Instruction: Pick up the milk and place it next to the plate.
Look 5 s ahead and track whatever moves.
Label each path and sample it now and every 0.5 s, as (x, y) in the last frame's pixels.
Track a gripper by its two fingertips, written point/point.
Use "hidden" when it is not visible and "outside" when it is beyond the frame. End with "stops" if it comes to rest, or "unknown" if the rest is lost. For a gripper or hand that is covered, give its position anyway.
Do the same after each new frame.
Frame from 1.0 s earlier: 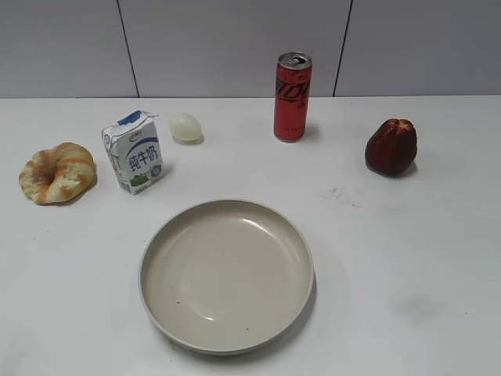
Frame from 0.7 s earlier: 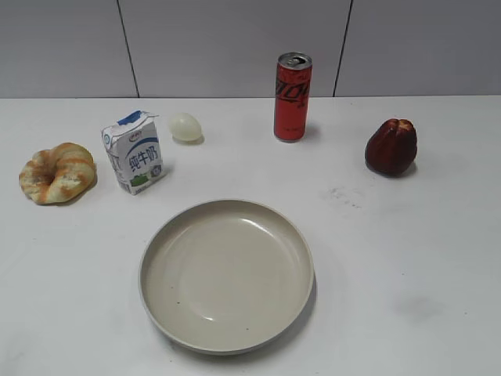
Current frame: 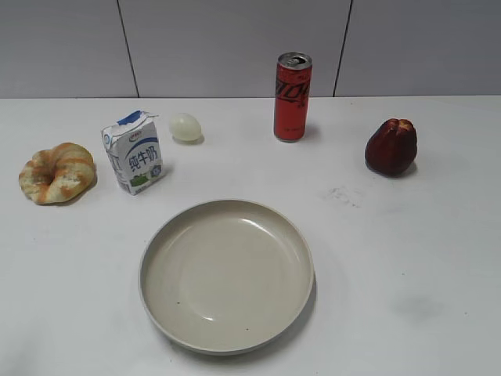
white and blue milk carton: (133, 153) (133, 153) (133, 153) (133, 153) (132, 149) (195, 127) (277, 131) (325, 191) (341, 222) (339, 235) (341, 236)
robot's left gripper: outside (19, 66)/(64, 80) (99, 123)/(133, 138) (121, 155)/(142, 166) (124, 158)/(138, 165) (182, 107)/(198, 113) (321, 164)/(347, 171) (330, 225)/(358, 229) (323, 249)/(350, 250) (322, 247)/(363, 247) (320, 149)/(383, 143)

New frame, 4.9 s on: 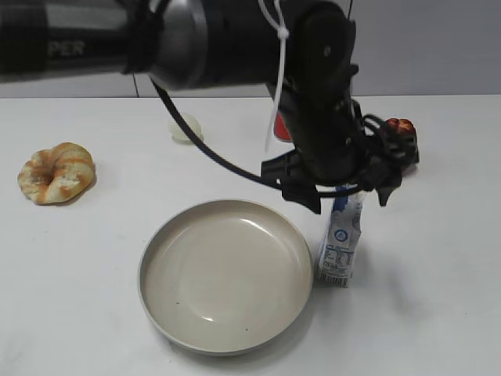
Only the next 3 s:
robot's left gripper: (329, 185)/(391, 178) (224, 76)/(273, 87) (50, 132)/(96, 146) outside outside outside outside

